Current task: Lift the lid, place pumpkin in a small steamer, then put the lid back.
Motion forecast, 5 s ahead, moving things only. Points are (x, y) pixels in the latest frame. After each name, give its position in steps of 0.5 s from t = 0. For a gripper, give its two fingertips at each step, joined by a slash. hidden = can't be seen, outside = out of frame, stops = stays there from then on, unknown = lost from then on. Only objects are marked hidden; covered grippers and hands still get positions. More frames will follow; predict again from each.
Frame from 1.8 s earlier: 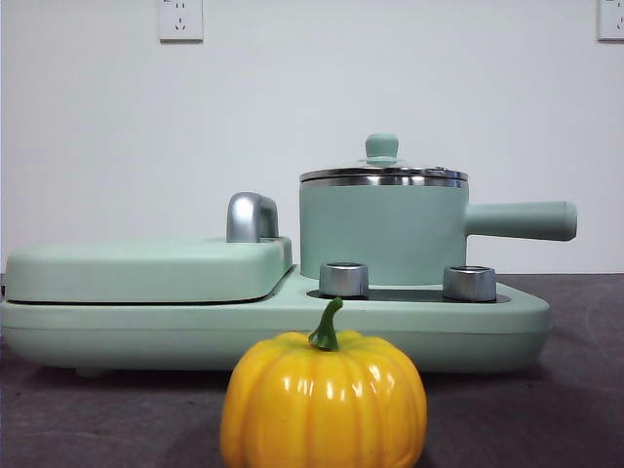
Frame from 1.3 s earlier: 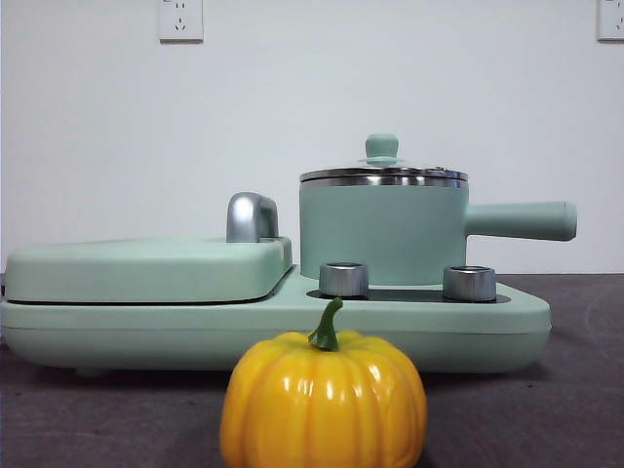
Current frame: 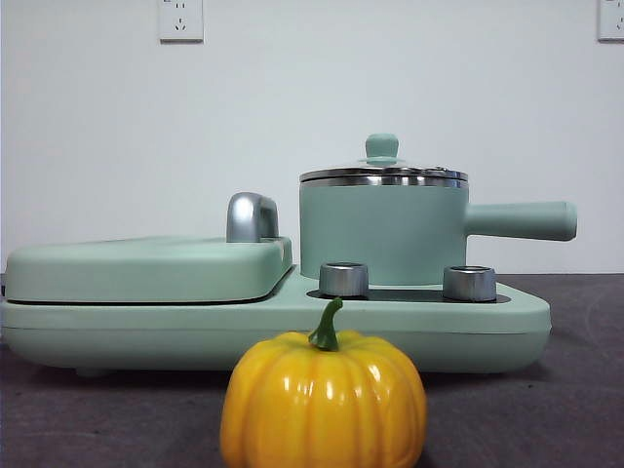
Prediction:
glass lid with green knob: (383, 165) (383, 165) (383, 165) (383, 165) (383, 165) (383, 165) (383, 165) (377, 137) (332, 80) (256, 64) (181, 64)
left gripper: outside (227, 38)/(278, 0) (312, 78)/(369, 28) (350, 132)/(412, 104) (357, 153)/(418, 135) (369, 158)/(408, 151) (372, 159)/(404, 154) (364, 126)/(396, 120) (321, 66)/(353, 59) (248, 49)/(280, 44) (177, 48)/(208, 45)

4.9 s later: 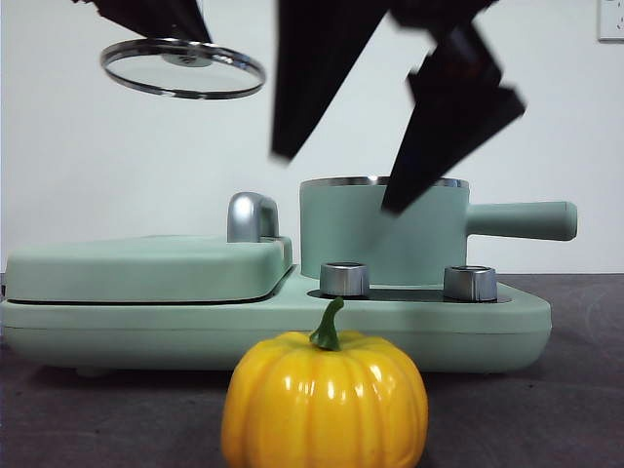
glass lid with green knob: (183, 64) (163, 65) (162, 65) (162, 65) (159, 66) (154, 67) (154, 67) (154, 67) (154, 67) (154, 67) (171, 66)
yellow toy pumpkin: (324, 402) (324, 402) (324, 402) (323, 391) (312, 219) (340, 91) (376, 169) (385, 200) hidden hidden hidden
left gripper: (179, 48)/(211, 45) (159, 50)/(191, 47) (159, 50)/(190, 47) (159, 50)/(190, 47) (156, 51)/(187, 48) (150, 52)/(181, 49) (150, 52)/(181, 49) (150, 52)/(181, 49) (150, 52)/(181, 49) (150, 52)/(181, 48) (166, 48)/(197, 44)
right gripper: (282, 157)/(390, 212) (213, 295)/(355, 307) (224, 387)/(368, 368) (239, 455)/(391, 404) (238, 245)/(371, 232) (297, 97)/(381, 112) (341, 178)/(409, 179) (350, 223)/(412, 218) (342, 236)/(410, 232) (337, 214)/(411, 218) (334, 187)/(409, 198)

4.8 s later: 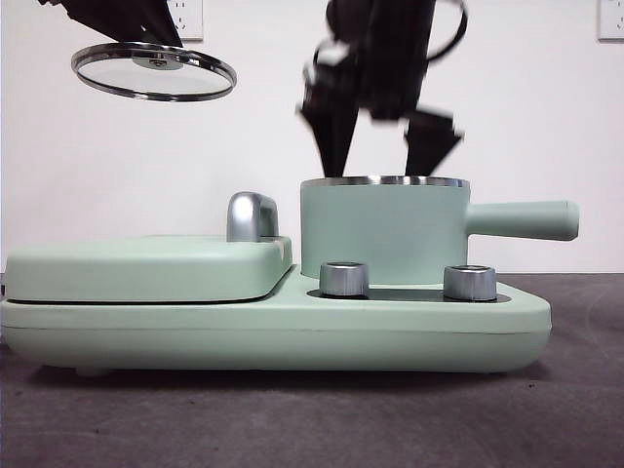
glass lid with green knob: (154, 67) (192, 64) (276, 64) (354, 106) (379, 155) (382, 154) (385, 165) stops
left gripper: (150, 52)/(181, 48) (186, 43)/(217, 39) (267, 42)/(300, 35) (343, 91)/(377, 83) (368, 144)/(401, 138) (371, 144)/(404, 138) (374, 159)/(407, 153) (374, 159)/(407, 153) (361, 135)/(419, 121) (277, 60)/(337, 33) outside

